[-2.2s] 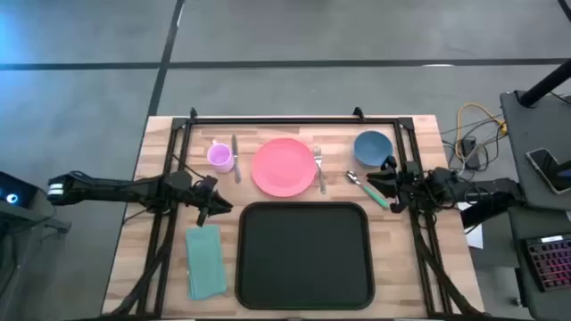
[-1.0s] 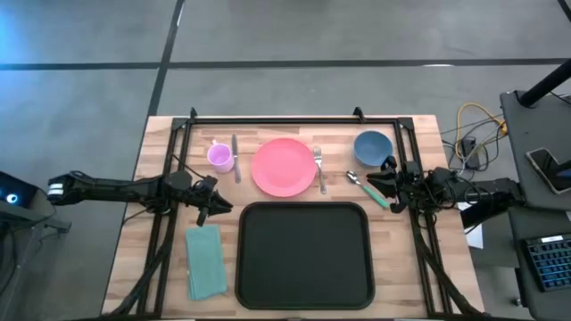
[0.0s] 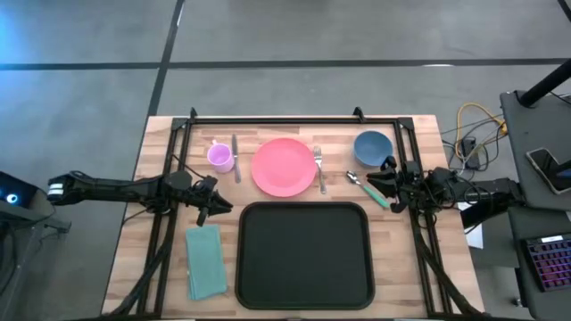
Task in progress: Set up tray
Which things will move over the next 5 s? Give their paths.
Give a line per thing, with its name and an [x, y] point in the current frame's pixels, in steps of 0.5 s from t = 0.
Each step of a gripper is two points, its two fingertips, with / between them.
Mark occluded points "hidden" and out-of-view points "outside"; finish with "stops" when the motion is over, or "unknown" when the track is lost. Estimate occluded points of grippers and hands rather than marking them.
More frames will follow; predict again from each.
robot's right gripper: [367, 179]/[366, 176] [368, 177]/[367, 176] [378, 152]/[377, 152] [371, 151]/[370, 152] [361, 158]/[360, 159] [340, 168]/[344, 169] [316, 183]/[323, 185] [303, 182]/[310, 185] [300, 174]/[306, 177] [304, 174]/[306, 174] [304, 169]/[304, 169]

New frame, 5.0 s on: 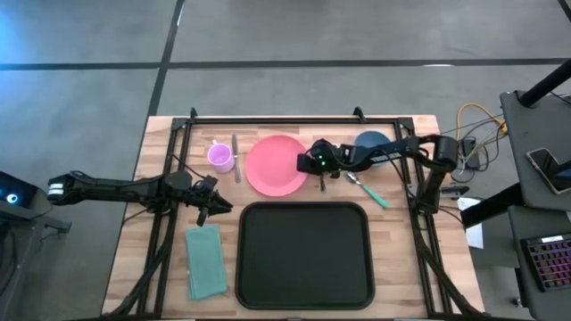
pink plate: [277, 165] [274, 162] [289, 208] [303, 251] [299, 254] stops
robot's left gripper: [233, 209]/[232, 212] [233, 209]/[232, 212] [233, 209]/[232, 212] [233, 209]/[232, 212] [233, 209]/[232, 212] [233, 209]/[232, 212] [233, 209]/[232, 212] [234, 200]/[235, 199] [237, 181]/[238, 182] [232, 174]/[234, 176] [232, 172]/[234, 174]
robot's right gripper: [304, 169]/[304, 169] [302, 159]/[302, 159] [320, 200]/[320, 200] [327, 232]/[327, 232] [319, 231]/[321, 230] [314, 221]/[318, 216] [313, 191]/[317, 185] [313, 190]/[317, 185] [313, 190]/[317, 185] [313, 187]/[318, 181] [314, 185]/[318, 180]

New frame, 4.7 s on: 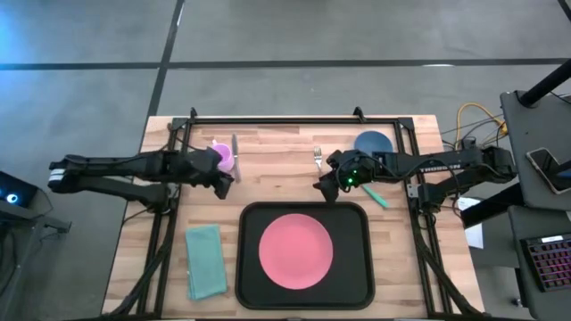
robot's left gripper: [233, 177]/[235, 179] [234, 169]/[237, 171] [233, 169]/[236, 171] [228, 167]/[232, 171] [213, 161]/[223, 169] [211, 161]/[221, 169] [221, 159]/[228, 168] [221, 162]/[226, 168] [224, 163]/[224, 163] [254, 184]/[254, 184] [256, 207]/[256, 207]
robot's right gripper: [313, 185]/[318, 180] [315, 186]/[320, 181] [316, 187]/[321, 181] [316, 187]/[321, 181] [316, 187]/[321, 181] [314, 193]/[319, 188] [314, 193]/[319, 188] [314, 193]/[319, 188] [313, 191]/[318, 187] [318, 193]/[323, 191] [329, 212]/[334, 208]

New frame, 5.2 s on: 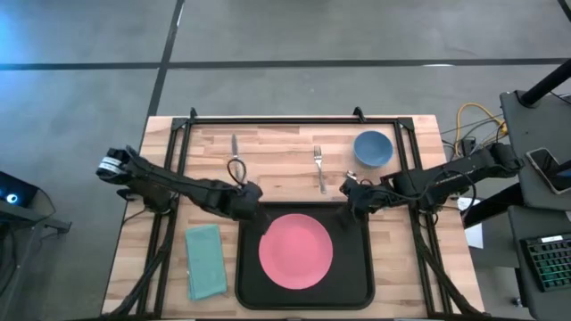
robot's left gripper: [259, 214]/[259, 214] [266, 223]/[266, 223] [267, 225]/[267, 225] [264, 227]/[264, 227] [268, 232]/[269, 233] [266, 230]/[268, 232] [265, 225]/[273, 232] [237, 184]/[246, 187] [232, 167]/[241, 167] [232, 162]/[242, 163] [233, 161]/[244, 162]
robot's right gripper: [332, 218]/[337, 214] [336, 223]/[340, 218] [336, 225]/[341, 219] [336, 224]/[340, 218] [336, 224]/[340, 218] [336, 224]/[340, 218] [335, 222]/[340, 216] [336, 222]/[340, 216] [334, 217]/[339, 211] [333, 207]/[339, 203] [336, 207]/[343, 203]

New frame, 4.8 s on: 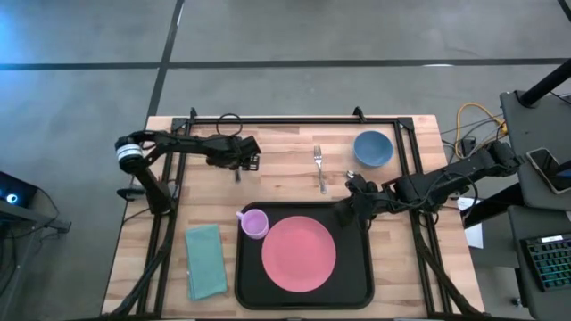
blue bowl: [373, 149] [373, 149] [373, 149] [373, 149] [372, 150] [371, 150] [352, 180] [329, 218] [312, 242] [305, 246] [299, 251]
robot's left gripper: [234, 163]/[244, 164] [237, 161]/[248, 162] [245, 166]/[255, 167] [247, 167]/[256, 168] [246, 168]/[255, 170] [246, 169]/[255, 170] [246, 168]/[255, 170] [246, 172]/[255, 173] [245, 182]/[254, 184] [246, 188]/[255, 191] [245, 187]/[254, 190]
robot's right gripper: [333, 207]/[339, 203] [342, 200]/[349, 196] [352, 170]/[360, 166] [354, 163]/[361, 159] [356, 167]/[361, 163] [356, 164]/[356, 164] [344, 201]/[344, 201] [323, 242]/[323, 242] [323, 271]/[323, 271] [313, 271]/[312, 270] [313, 275]/[306, 265]

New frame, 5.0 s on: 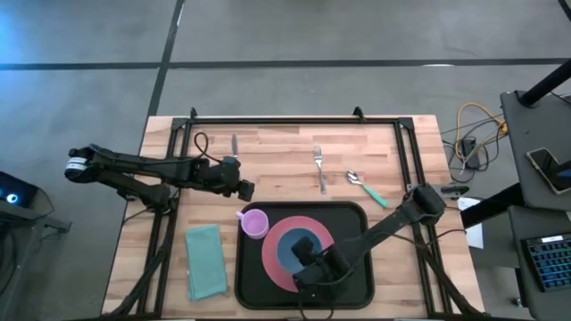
teal cloth napkin: [206, 261] [206, 261] [206, 261] [206, 261] [206, 261] [206, 261] [206, 261] [205, 262] [206, 261] [218, 233] [239, 200]
robot's left gripper: [245, 187]/[254, 190] [245, 187]/[254, 189] [229, 165]/[240, 165] [233, 162]/[243, 162] [218, 198]/[227, 203] [208, 223]/[218, 225] [211, 234]/[222, 236] [207, 237]/[214, 238] [214, 235]/[214, 235] [216, 224]/[216, 224] [236, 182]/[236, 182]
robot's right gripper: [313, 275]/[306, 265] [329, 231]/[328, 218] [342, 201]/[347, 190] [346, 200]/[351, 190] [345, 199]/[350, 188] [340, 199]/[345, 189] [340, 199]/[345, 189] [340, 197]/[345, 188] [340, 197]/[345, 187] [340, 195]/[345, 186] [343, 192]/[347, 184]

